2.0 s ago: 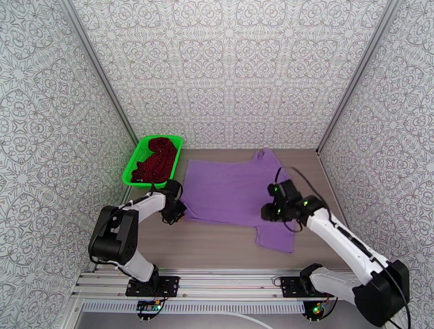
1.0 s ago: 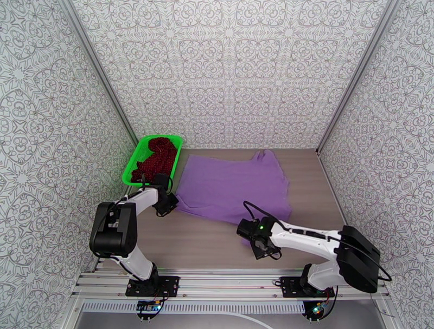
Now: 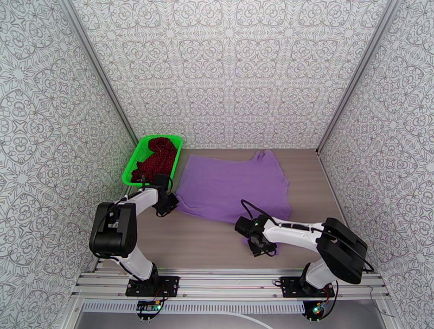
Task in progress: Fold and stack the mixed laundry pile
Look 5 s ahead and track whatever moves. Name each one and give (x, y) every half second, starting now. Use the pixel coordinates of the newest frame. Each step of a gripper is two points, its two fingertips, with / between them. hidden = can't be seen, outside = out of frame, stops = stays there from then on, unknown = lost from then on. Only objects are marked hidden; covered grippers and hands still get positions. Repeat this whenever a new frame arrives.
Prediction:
right gripper: (256, 255)/(253, 246) (253, 250)/(252, 245) (252, 250)/(252, 247) (252, 258)/(252, 255) (252, 259)/(252, 257) (252, 257)/(252, 255) (258, 246)/(257, 243) (260, 240)/(259, 237) (261, 237)/(260, 234) (262, 233)/(261, 230) (262, 223)/(261, 221)

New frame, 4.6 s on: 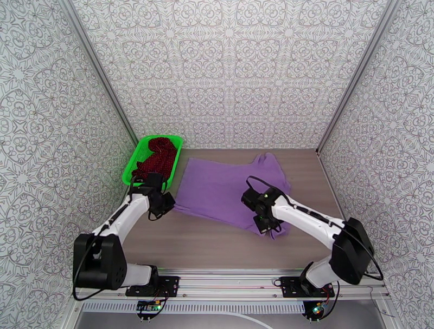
green plastic basket: (154, 161) (154, 161) (154, 161) (154, 161) (154, 161) (154, 161) (154, 161) (154, 161) (163, 164) stops
dark red polka-dot garment: (157, 162) (157, 162) (157, 162) (157, 162) (157, 162) (157, 162) (157, 162) (157, 162) (165, 165) stops
left gripper: (173, 206)/(174, 204) (175, 202)/(176, 200) (177, 198)/(178, 196) (177, 196)/(180, 192) (172, 200)/(189, 188) (174, 194)/(188, 188) (175, 204)/(184, 198) (178, 202)/(185, 196) (188, 216)/(191, 213) (175, 209)/(182, 205) (184, 181)/(191, 177)
right gripper: (262, 232)/(261, 229) (262, 221)/(261, 219) (261, 210)/(260, 208) (261, 204)/(260, 201) (260, 202)/(269, 199) (266, 205)/(275, 202) (274, 213)/(280, 210) (280, 213)/(283, 209) (283, 205)/(285, 203) (283, 204)/(285, 202) (286, 204)/(288, 199)

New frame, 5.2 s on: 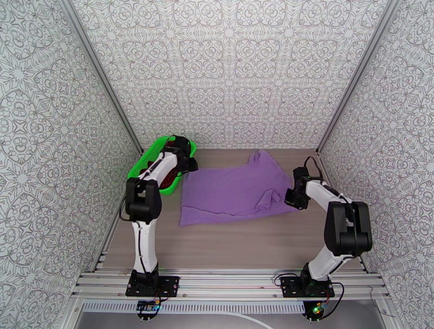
green plastic basket: (163, 164) (153, 163) (149, 162) stops
dark red polka-dot garment: (165, 166) (157, 164) (153, 163) stops
left gripper: (192, 171)/(197, 166) (188, 164)/(193, 160) (197, 170)/(201, 165) (214, 185)/(219, 179) (217, 197)/(223, 191) (218, 208)/(224, 204) (219, 213)/(225, 209) stops
right gripper: (286, 204)/(288, 198) (288, 206)/(290, 198) (286, 206)/(288, 198) (283, 206)/(285, 199) (275, 202)/(277, 197) (267, 197)/(269, 194) (261, 190)/(263, 188) (263, 195)/(265, 191) (265, 203)/(266, 200) (261, 197)/(262, 194) (259, 193)/(251, 188)

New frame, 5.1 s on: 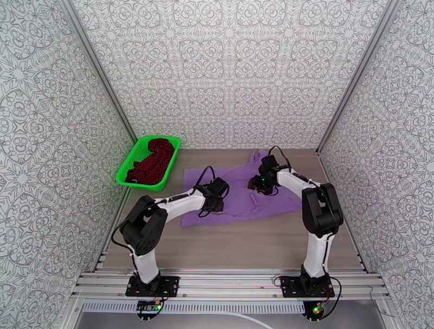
purple T-shirt: (240, 192) (240, 192) (240, 192) (243, 196) (236, 203) stops
left gripper: (217, 212)/(222, 208) (197, 219)/(205, 215) (195, 224)/(200, 221) (196, 229)/(198, 227) (191, 242)/(193, 239) (185, 208)/(192, 203) (182, 188)/(190, 183) (181, 183)/(192, 178) (181, 184)/(191, 180) (187, 183)/(190, 182) (188, 184)/(191, 182)
right gripper: (258, 193)/(249, 188) (278, 203)/(275, 198) (284, 204)/(285, 202) (288, 211)/(289, 209) (291, 220)/(292, 217) (288, 184)/(286, 179) (275, 159)/(273, 153) (265, 160)/(262, 154) (260, 162)/(257, 157) (260, 160)/(258, 158) (264, 163)/(262, 161)

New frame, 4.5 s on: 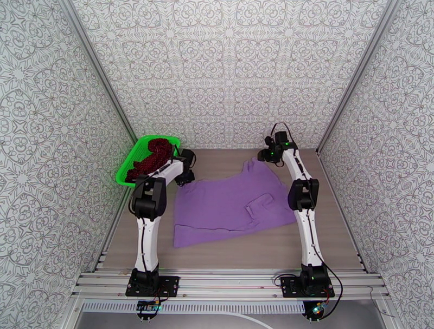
right gripper: (260, 160)/(258, 158) (264, 163)/(262, 161) (267, 166)/(266, 163) (271, 169)/(270, 166) (272, 166)/(270, 163) (272, 165)/(269, 161) (270, 166)/(267, 163) (268, 164)/(266, 162) (266, 155)/(265, 153) (265, 157)/(265, 155) (267, 162)/(267, 160)

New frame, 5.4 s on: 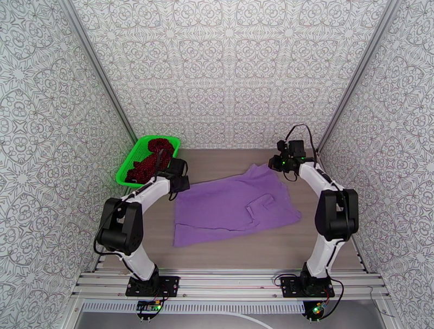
purple T-shirt: (236, 205) (236, 209) (236, 212) stops
left gripper: (184, 190)/(187, 189) (184, 197)/(187, 196) (185, 203)/(187, 202) (185, 208)/(188, 206) stops
right gripper: (270, 167)/(269, 165) (275, 177)/(275, 174) (280, 185)/(279, 183) (282, 192)/(281, 190) (279, 194)/(278, 192) (271, 191)/(269, 189) (262, 188)/(260, 185) (259, 187)/(258, 184) (260, 188)/(259, 186) (262, 196)/(260, 194) (265, 202)/(263, 199)

